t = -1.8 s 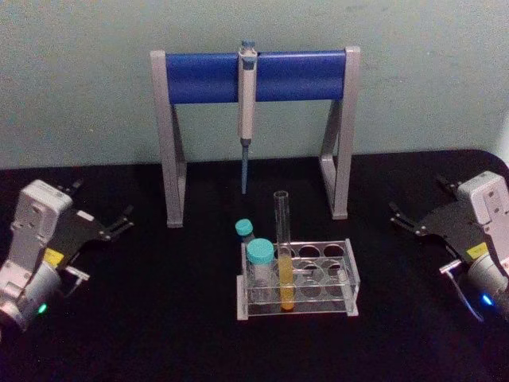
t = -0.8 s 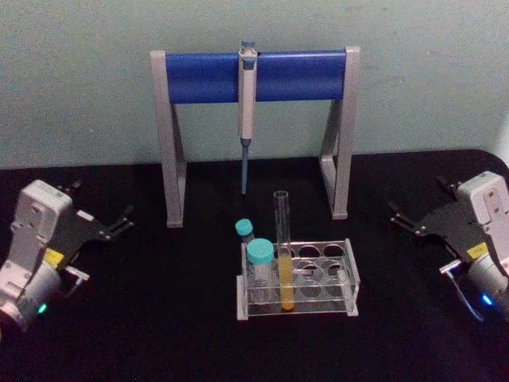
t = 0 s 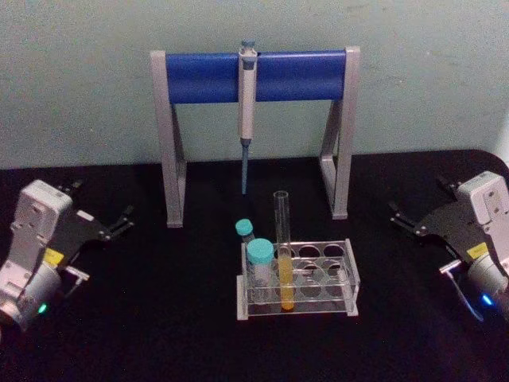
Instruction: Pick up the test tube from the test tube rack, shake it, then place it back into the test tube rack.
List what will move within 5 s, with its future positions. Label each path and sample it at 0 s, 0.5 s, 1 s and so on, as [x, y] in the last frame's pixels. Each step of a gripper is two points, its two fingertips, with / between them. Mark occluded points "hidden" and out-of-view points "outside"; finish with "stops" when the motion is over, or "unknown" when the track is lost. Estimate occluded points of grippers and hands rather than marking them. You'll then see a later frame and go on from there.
robot's right gripper: [395, 204]/[440, 179] [395, 204]/[440, 179] [390, 207]/[435, 182] [360, 230]/[403, 206] [313, 248]/[350, 221] [277, 236]/[312, 207] [259, 228]/[293, 198] [257, 229]/[290, 199] [258, 226]/[289, 200] [267, 219]/[281, 207] [271, 217]/[279, 210]

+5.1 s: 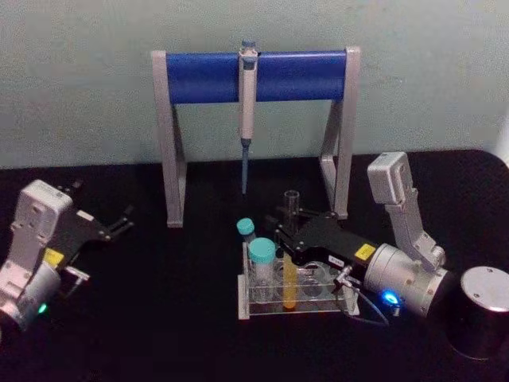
glass test tube with orange liquid: [290, 249] [288, 246] [287, 243] [290, 227] [299, 196] [312, 185] [326, 179] [317, 192] [297, 187] [308, 174] [329, 179]
robot's right gripper: [271, 217]/[279, 210] [270, 216]/[278, 208] [265, 214]/[274, 205] [269, 200]/[278, 191] [279, 166]/[288, 157] [294, 138]/[303, 132] [306, 139]/[316, 132] [307, 168]/[317, 160] [279, 154]/[289, 147] [291, 142]/[301, 135] [314, 148]/[324, 141]

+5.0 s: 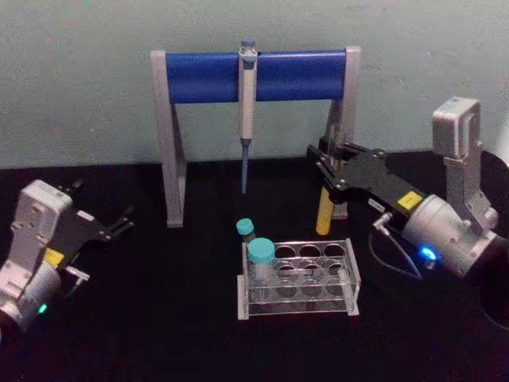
glass test tube with orange liquid: [329, 179] [309, 196] [309, 189] [313, 175] [334, 181] [307, 203] [309, 194] [312, 184] [314, 175] [307, 192] [300, 209]
robot's right gripper: [314, 148]/[324, 141] [292, 171]/[302, 163] [289, 146]/[298, 139] [298, 144]/[307, 137] [319, 150]/[328, 143] [288, 171]/[297, 163] [286, 144]/[295, 138] [299, 141]/[309, 135] [298, 143]/[307, 136] [290, 160]/[299, 153] [279, 183]/[288, 175]

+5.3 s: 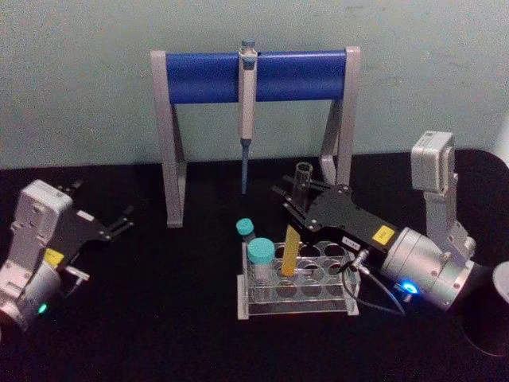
glass test tube with orange liquid: [296, 219] [292, 230] [289, 242] [288, 246] stops
robot's right gripper: [277, 188]/[285, 180] [273, 198]/[281, 190] [269, 212]/[277, 204] [267, 219]/[276, 211] [267, 222]/[275, 214] [267, 222]/[275, 214] [259, 227]/[280, 208] [253, 235]/[287, 202] [260, 222]/[295, 189] [335, 156]/[382, 130] [377, 198]/[426, 180]

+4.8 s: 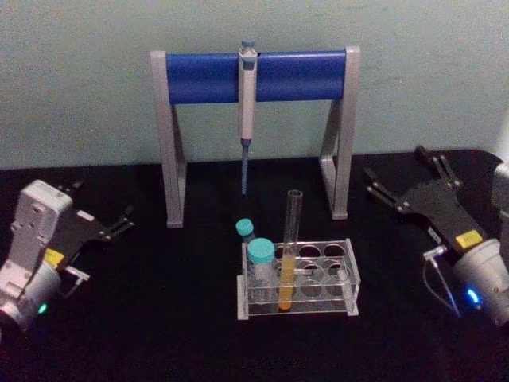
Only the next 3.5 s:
robot's right gripper: [372, 174]/[422, 153] [376, 227]/[424, 212] [370, 246]/[416, 232] stops

